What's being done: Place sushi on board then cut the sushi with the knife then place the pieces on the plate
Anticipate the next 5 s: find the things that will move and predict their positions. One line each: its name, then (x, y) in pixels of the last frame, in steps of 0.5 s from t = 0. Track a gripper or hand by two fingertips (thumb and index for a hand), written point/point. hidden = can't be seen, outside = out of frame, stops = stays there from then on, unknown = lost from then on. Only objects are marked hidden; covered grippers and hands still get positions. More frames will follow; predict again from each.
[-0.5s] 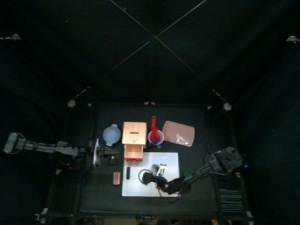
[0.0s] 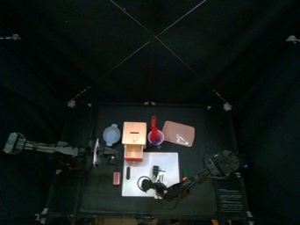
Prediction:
left gripper: (118, 151)/(118, 153) (118, 151)/(118, 153) (118, 150)/(118, 152) (119, 150)/(119, 152) (119, 150)/(119, 152) (119, 149)/(119, 151) (119, 148)/(119, 150) (119, 146)/(119, 148) (119, 146)/(119, 148) stops
right gripper: (152, 183)/(154, 174) (151, 183)/(155, 173) (151, 184)/(155, 171) (154, 172)/(160, 159) (157, 148)/(163, 137) (158, 130)/(164, 126) (154, 121)/(160, 122) (152, 118)/(158, 119) stops

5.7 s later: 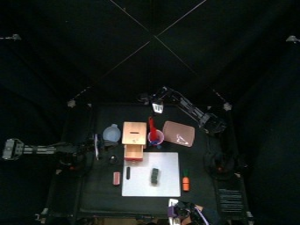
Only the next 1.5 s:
right gripper: (150, 116)/(155, 116) (150, 115)/(154, 116) (149, 118)/(153, 118) (149, 122)/(153, 123)
hand on the right: (180, 223)/(181, 210) (178, 223)/(179, 210) (175, 223)/(176, 213) (174, 223)/(175, 215)

